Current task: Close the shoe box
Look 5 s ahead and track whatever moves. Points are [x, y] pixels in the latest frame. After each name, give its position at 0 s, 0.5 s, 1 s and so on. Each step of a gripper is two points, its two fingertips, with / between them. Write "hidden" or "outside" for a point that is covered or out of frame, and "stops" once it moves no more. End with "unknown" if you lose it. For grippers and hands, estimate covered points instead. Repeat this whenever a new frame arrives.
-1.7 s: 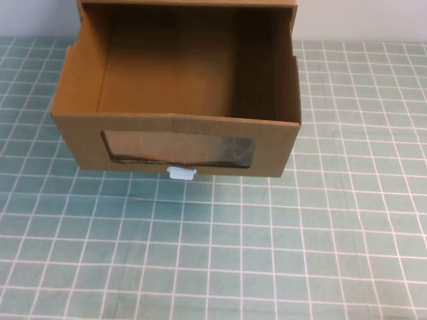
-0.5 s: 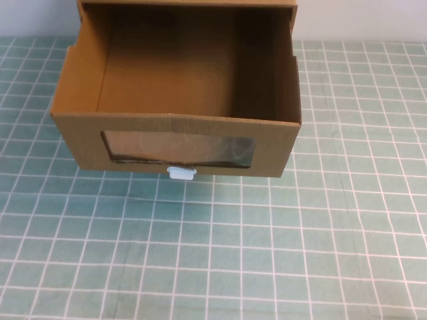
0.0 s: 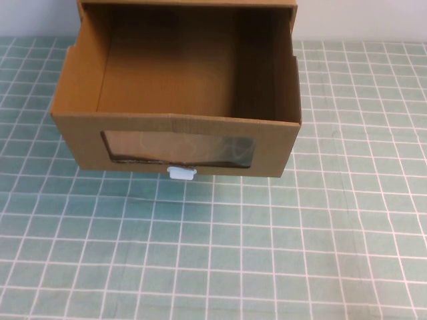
brown cardboard shoe box drawer: [177, 92] [177, 92] [177, 92] [177, 92] [177, 92] [177, 92] [177, 92] [177, 92] [177, 92] [177, 92] [181, 80]
robot's right gripper: outside outside outside outside outside outside [374, 68]/[374, 68] [267, 153]/[267, 153] [189, 225]/[189, 225] [176, 210]/[176, 209] [193, 179]/[193, 179]

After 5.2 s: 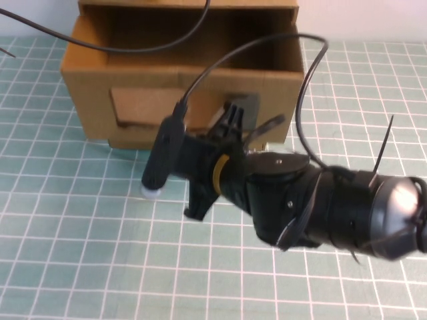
brown cardboard shoe box drawer: [183, 75] [183, 67] [176, 71] [176, 72] [177, 73] [177, 73] [177, 73] [177, 73] [177, 64] [183, 58] [185, 56]
robot's right gripper: [191, 151]/[191, 151] [197, 138]/[197, 137] [176, 132]/[176, 132] [162, 139]/[162, 138] [84, 175]/[84, 175] [199, 105]/[199, 105] [145, 195]/[145, 195] [179, 150]/[179, 150] [177, 120]/[177, 120] [185, 87]/[185, 87] [185, 84]/[186, 84]

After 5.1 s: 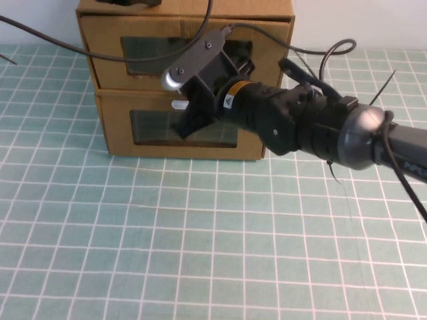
brown cardboard shoe box drawer: [185, 55] [186, 49] stops
robot's left gripper: outside outside outside outside [12, 274]/[12, 274] [19, 276]/[19, 276] [19, 276]/[19, 276] outside outside stops
robot's right gripper: [187, 88]/[187, 88] [195, 117]/[195, 117] outside outside outside outside stops

